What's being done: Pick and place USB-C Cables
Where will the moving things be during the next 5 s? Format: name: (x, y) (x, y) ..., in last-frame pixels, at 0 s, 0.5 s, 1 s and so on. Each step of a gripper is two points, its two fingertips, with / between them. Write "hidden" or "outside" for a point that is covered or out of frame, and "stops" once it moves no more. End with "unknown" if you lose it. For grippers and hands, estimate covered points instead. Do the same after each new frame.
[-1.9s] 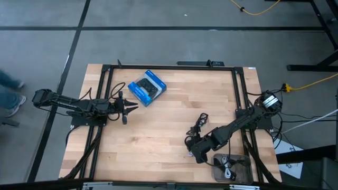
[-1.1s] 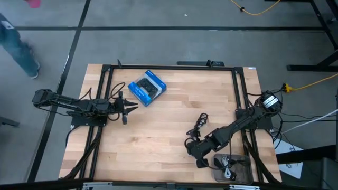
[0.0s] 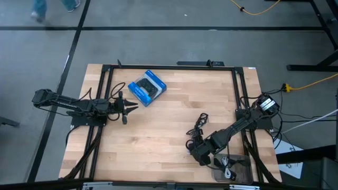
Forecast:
white coiled cable: (194, 149) (193, 147) (205, 151) (218, 157) (226, 160) (225, 161) stops
robot's right gripper: (195, 151)/(193, 144) (193, 148)/(192, 141) (194, 147)/(194, 146) (220, 151)/(220, 150) (228, 161)/(229, 157) (216, 138)/(218, 134) (213, 112)/(215, 109) (205, 110)/(207, 107) (205, 117)/(206, 114) stops

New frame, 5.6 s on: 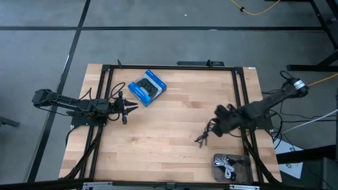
black bundled cable: (206, 133) (216, 146) (226, 159) (231, 165) stops
robot's right gripper: (213, 120)/(213, 120) (236, 140)/(236, 139) (243, 156)/(243, 155) (244, 160)/(246, 158) (245, 167)/(248, 165) (217, 140)/(218, 137) (207, 143)/(207, 140) (191, 126)/(190, 122) (208, 112)/(208, 109) (214, 109)/(213, 106) (214, 109)/(213, 106)

